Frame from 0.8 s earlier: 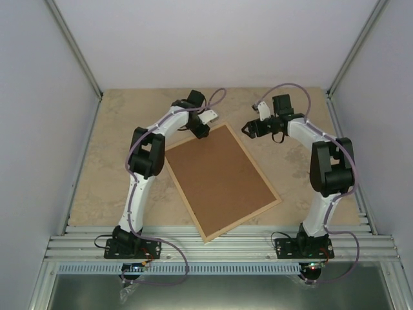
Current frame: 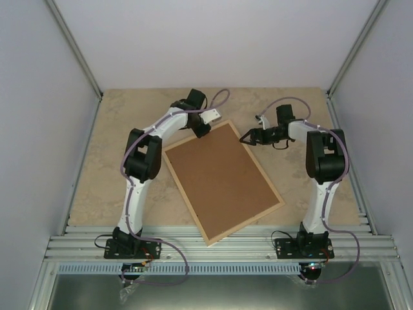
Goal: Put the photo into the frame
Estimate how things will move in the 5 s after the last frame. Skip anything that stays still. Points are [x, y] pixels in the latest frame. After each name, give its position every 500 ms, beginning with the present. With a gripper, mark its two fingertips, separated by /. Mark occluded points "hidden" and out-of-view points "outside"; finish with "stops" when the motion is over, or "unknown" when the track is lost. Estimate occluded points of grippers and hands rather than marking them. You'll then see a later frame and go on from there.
wooden picture frame with landscape photo: [221, 178] [222, 176] [224, 172] [227, 167] [238, 133] [248, 113] [245, 154] [235, 162] [228, 165] stops
robot's left gripper: [206, 129]/[207, 131] [209, 124]/[210, 126] [209, 121]/[210, 124] [185, 85]/[202, 99] [139, 82]/[165, 89] [122, 95]/[151, 101] [118, 98]/[147, 102] [122, 114]/[149, 118] [132, 120]/[157, 125] [151, 148]/[169, 152] [161, 165]/[172, 167]
robot's right gripper: [241, 140]/[251, 140] [235, 138]/[239, 139] [237, 135]/[238, 136] [244, 121]/[245, 121] [249, 99]/[251, 97] [236, 99]/[239, 94] [217, 181]/[217, 177] [204, 189]/[204, 182] [197, 194]/[193, 167] [246, 147]/[255, 131] [263, 148]/[275, 145]

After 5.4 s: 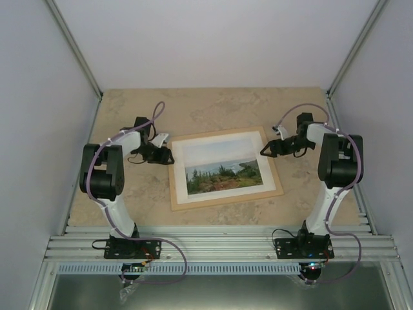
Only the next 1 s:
wooden picture frame with landscape photo: [225, 168] [217, 172] [216, 173]
robot's left gripper: [165, 161]/[174, 162] [164, 159]/[171, 160] [152, 145]/[171, 148]
robot's right gripper: [261, 154]/[271, 152] [260, 166]/[269, 165] [263, 150]/[276, 146]

